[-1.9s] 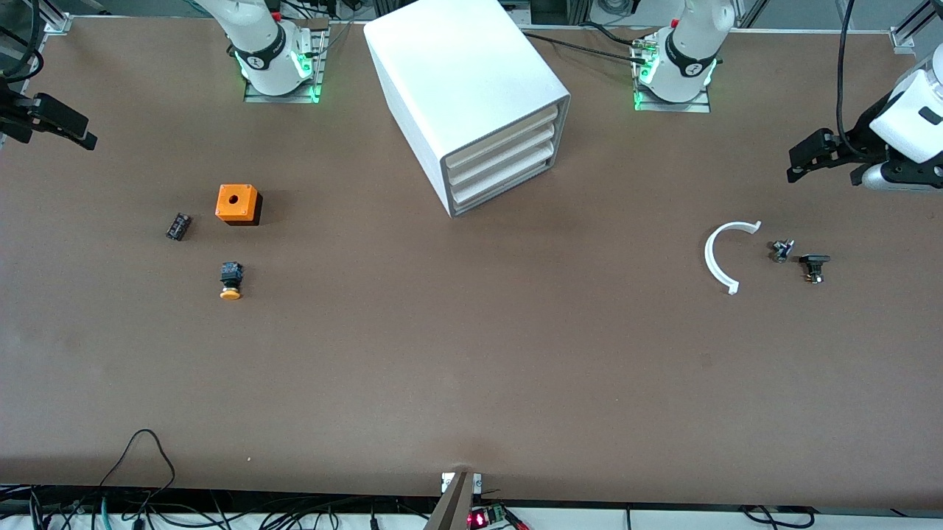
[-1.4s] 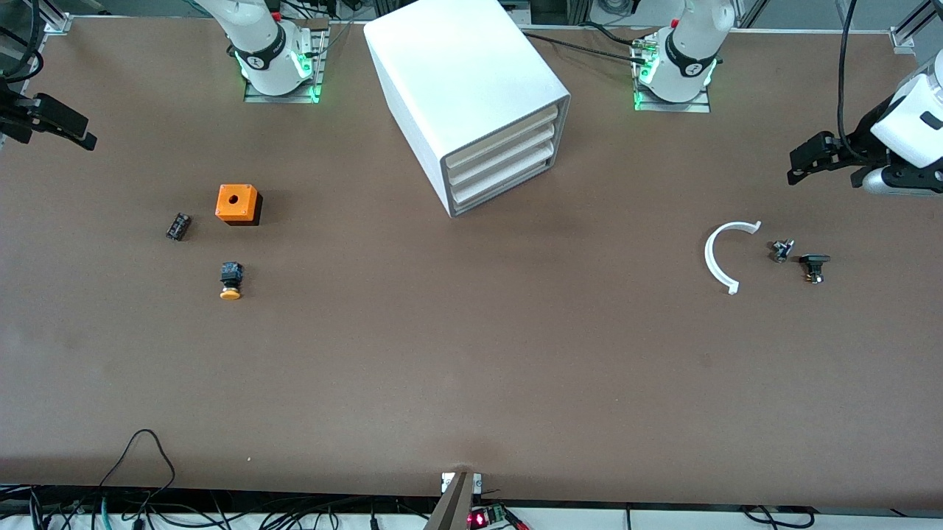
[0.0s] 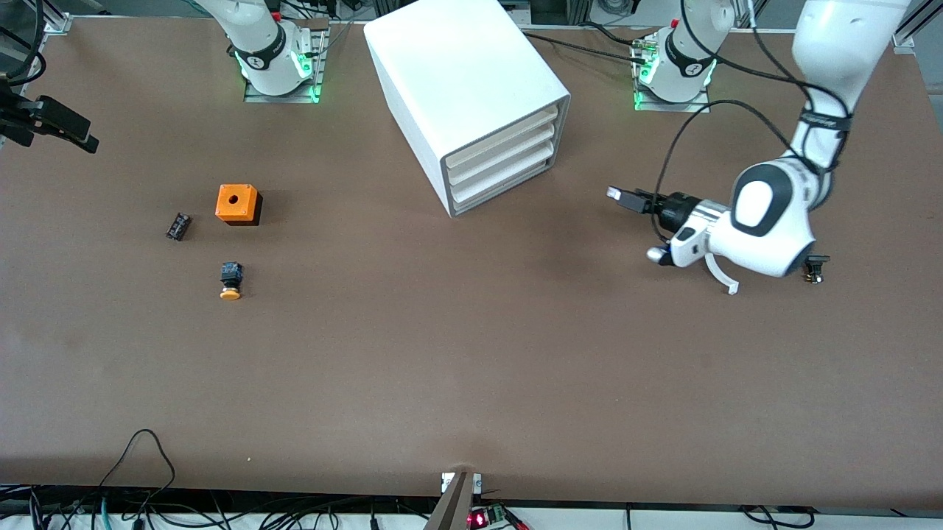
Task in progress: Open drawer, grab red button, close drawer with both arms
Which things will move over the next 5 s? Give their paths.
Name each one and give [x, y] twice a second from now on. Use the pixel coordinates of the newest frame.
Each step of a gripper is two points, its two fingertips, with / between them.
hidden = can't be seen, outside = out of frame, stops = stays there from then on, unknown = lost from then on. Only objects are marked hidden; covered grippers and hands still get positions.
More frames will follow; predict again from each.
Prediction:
white drawer: [477, 107] [477, 107] [477, 107] [478, 109] [496, 138] [511, 161] [526, 184] stops
red push button with black body: hidden hidden hidden hidden [501, 154] [516, 176] [532, 199] stops
robot's left gripper: [610, 190]/[633, 193] [556, 162]/[571, 172] [526, 140]/[538, 155] [521, 135]/[527, 142] [550, 172]/[552, 175] [583, 211]/[588, 215] [654, 241]/[680, 262] [768, 202]/[811, 227] [778, 182]/[835, 183] stops
robot's right gripper: [33, 141]/[93, 148] [42, 145]/[102, 151] [63, 159]/[122, 162] [98, 171]/[156, 171] [154, 182]/[210, 176] [258, 203]/[310, 184] [411, 207]/[451, 174] [484, 207]/[507, 164] [506, 218]/[507, 174] [510, 223]/[504, 183] [519, 226]/[512, 187]

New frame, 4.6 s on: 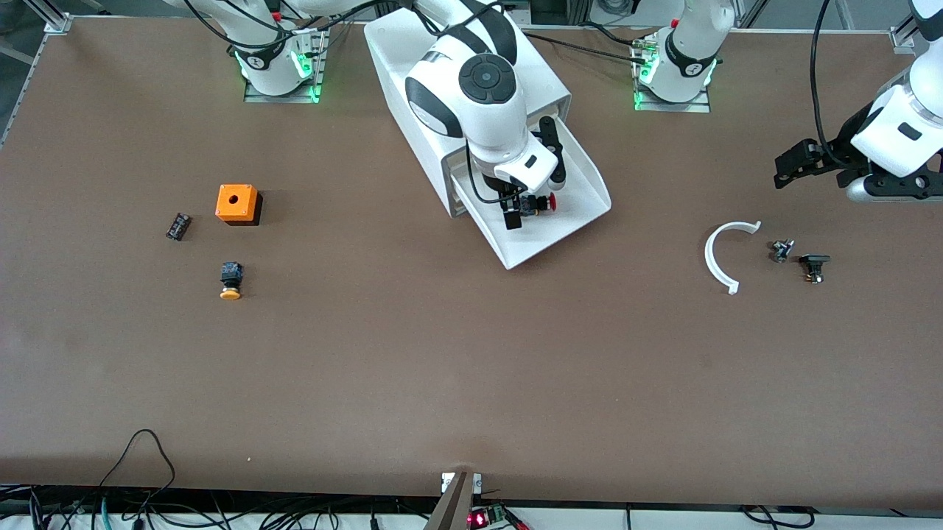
white drawer: [529, 188] [529, 188] [529, 188] [529, 188] [529, 188] [529, 188] [529, 188] [529, 188] [529, 188] [523, 180] [503, 152]
red push button with black body: [535, 203] [535, 203] [535, 203] [535, 203] [536, 203] [520, 216] [442, 270] [355, 283] [290, 278] [282, 284] [284, 287]
robot's left gripper: [778, 183]/[836, 182] [778, 183]/[836, 182] [778, 183]/[836, 182] [778, 183]/[836, 182] [779, 183]/[836, 182] [778, 184]/[835, 183] [761, 201]/[814, 200] [715, 246]/[761, 236] [620, 255]/[656, 238] [571, 238]/[604, 218] [532, 205]/[564, 186]
robot's right gripper: [512, 224]/[506, 184] [523, 227]/[515, 189] [526, 227]/[517, 190] [528, 222]/[520, 191] [525, 218]/[521, 202] [533, 214]/[531, 198] [441, 274]/[452, 257] [333, 274]/[353, 265] [270, 263]/[289, 262] [273, 278]/[290, 277] [269, 280]/[292, 279]

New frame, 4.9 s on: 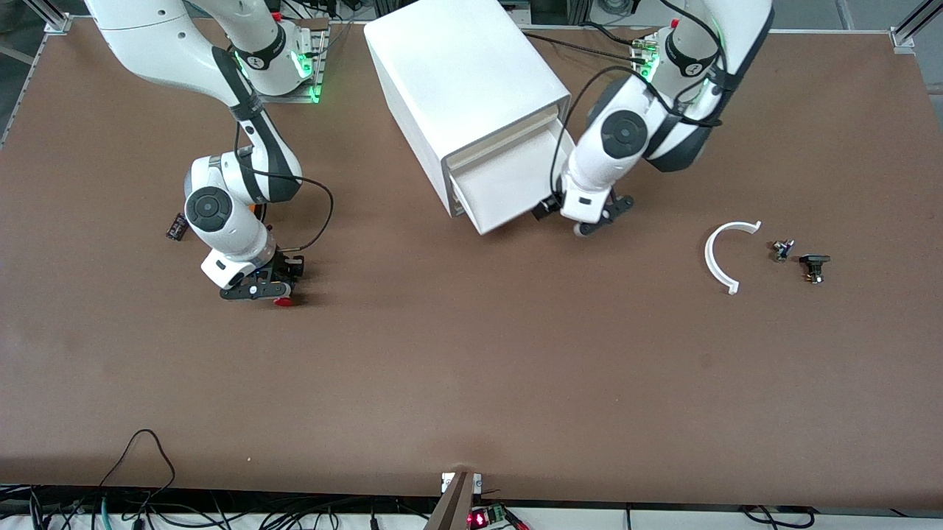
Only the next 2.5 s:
white drawer: [505, 156] [484, 120] [478, 108] stops
robot's left gripper: [539, 212]/[570, 193] [511, 178]/[543, 161] [502, 166]/[535, 150] [554, 217]/[585, 197] [647, 226]/[688, 212] [758, 166]/[814, 162]
robot's right gripper: [271, 280]/[291, 279] [236, 275]/[280, 276] [186, 258]/[237, 263] [74, 206]/[131, 217] [38, 181]/[100, 185] [50, 157]/[110, 161]

